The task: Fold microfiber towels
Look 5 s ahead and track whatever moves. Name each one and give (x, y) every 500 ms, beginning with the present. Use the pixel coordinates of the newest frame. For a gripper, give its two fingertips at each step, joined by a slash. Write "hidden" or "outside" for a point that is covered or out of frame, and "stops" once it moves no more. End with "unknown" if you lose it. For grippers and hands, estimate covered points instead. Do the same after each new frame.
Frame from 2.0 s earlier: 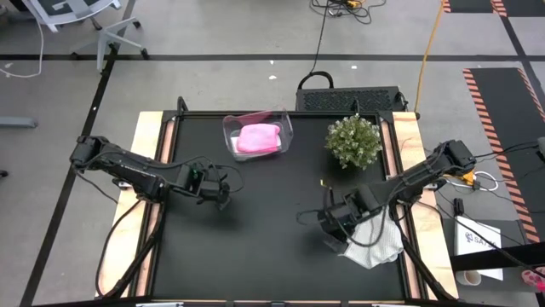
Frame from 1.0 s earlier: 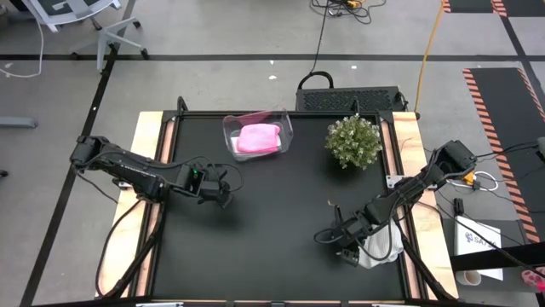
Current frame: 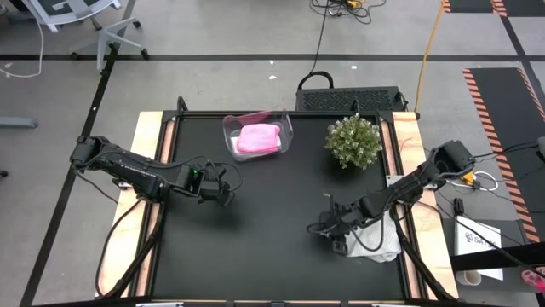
white microfiber towel: (370, 235) (370, 235) (370, 235) (370, 235) (369, 234) (327, 225) (275, 214) (276, 211) (277, 208) stops
left gripper: (225, 206)/(235, 194) (225, 206)/(235, 194) (226, 206)/(235, 194) (226, 206)/(235, 194) (226, 206)/(235, 194) (240, 207)/(248, 197) (257, 207)/(264, 201) (254, 212)/(262, 205) (251, 217)/(260, 209) (249, 223)/(258, 212) (245, 223)/(257, 208)
right gripper: (341, 244)/(329, 235) (341, 243)/(328, 234) (341, 242)/(327, 234) (339, 239)/(331, 235) (335, 237)/(332, 234) (317, 213)/(315, 210) (295, 183)/(295, 181) (294, 178)/(293, 176) (293, 173)/(292, 171) (291, 168)/(290, 165) (291, 168)/(290, 165)

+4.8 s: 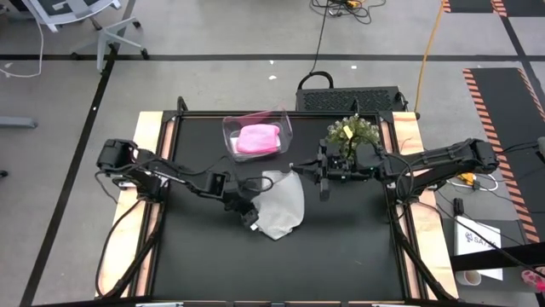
white microfiber towel: (278, 205) (278, 205) (278, 205) (278, 205) (278, 205) (263, 175) (258, 156) (261, 153) (261, 158) (260, 164) (268, 195)
left gripper: (250, 227)/(259, 217) (239, 217)/(254, 196) (243, 215)/(255, 198) (245, 216)/(259, 199) (248, 218)/(263, 199) (233, 172)/(237, 166) (224, 146)/(224, 143) (228, 137)/(228, 134) (228, 148)/(229, 146) (227, 165)/(229, 162) (234, 216)/(236, 215)
right gripper: (291, 168)/(290, 165) (291, 168)/(290, 165) (291, 168)/(290, 165) (291, 168)/(290, 165) (291, 168)/(290, 165) (299, 143)/(299, 141) (305, 122)/(305, 119) (306, 117)/(306, 114) (309, 127)/(309, 124) (313, 140)/(313, 137) (318, 194)/(317, 192)

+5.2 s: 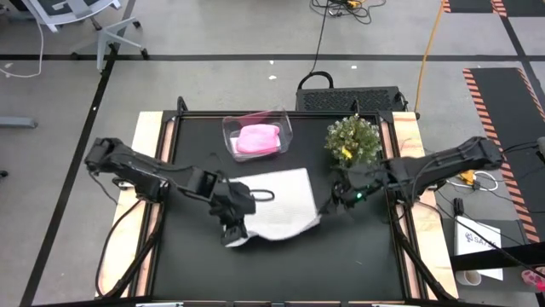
left gripper: (234, 232)/(238, 231) (227, 235)/(230, 234) (227, 211)/(230, 210) (227, 190)/(230, 189) (226, 182)/(231, 182) (221, 178)/(234, 177) (221, 203)/(233, 200) (217, 219)/(232, 215) (215, 219)/(230, 215) (212, 220)/(228, 215) (210, 220)/(227, 215)
right gripper: (320, 214)/(318, 211) (315, 212)/(313, 210) (311, 198)/(310, 195) (307, 185)/(306, 182) (305, 181)/(304, 178) (313, 185)/(308, 168) (300, 189)/(309, 174) (301, 202)/(312, 191) (306, 216)/(305, 200) (309, 217)/(304, 200) (311, 215)/(305, 199)

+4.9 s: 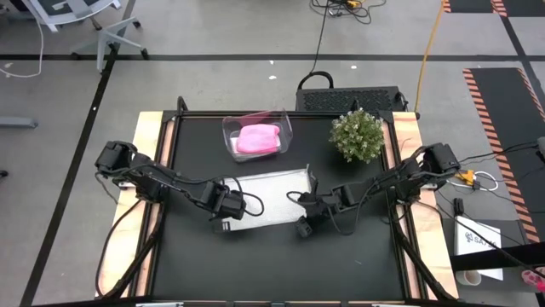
right gripper: (311, 216)/(305, 200) (311, 214)/(305, 197) (312, 211)/(305, 194) (310, 204)/(304, 183) (313, 201)/(307, 179) (317, 201)/(309, 184) (317, 202)/(309, 187) (315, 202)/(309, 188) (314, 201)/(309, 190) stops

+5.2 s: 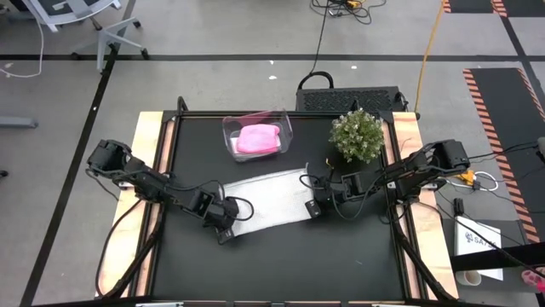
white microfiber towel: (268, 201) (272, 203) (275, 204) (275, 204) (274, 204) (273, 205) (269, 206) (265, 208) (261, 209) (258, 209) (255, 209)
right gripper: (313, 197)/(311, 194) (319, 194)/(317, 191) (323, 194)/(321, 190) (322, 193)/(321, 190) (321, 192)/(319, 189) (315, 192)/(313, 189) (301, 192)/(299, 189) (287, 193)/(286, 189) (270, 197)/(269, 193) (251, 203)/(250, 200) (239, 207)/(238, 203)

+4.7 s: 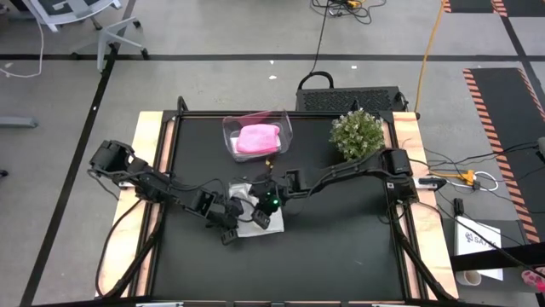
left gripper: (229, 220)/(232, 218) (229, 220)/(232, 218) (227, 223)/(232, 217) (218, 231)/(227, 218) (211, 239)/(224, 227) (220, 241)/(234, 230) (226, 241)/(241, 232) (228, 239)/(242, 231) (230, 237)/(243, 230) (234, 236)/(241, 231) (234, 234)/(238, 231)
right gripper: (244, 206)/(243, 202) (236, 207)/(235, 204) (237, 213)/(236, 201) (247, 225)/(245, 197) (267, 228)/(260, 204) (268, 236)/(263, 217) (268, 240)/(265, 225) (269, 238)/(267, 225) (269, 237)/(268, 224) (269, 233)/(269, 227) (270, 231)/(269, 227)

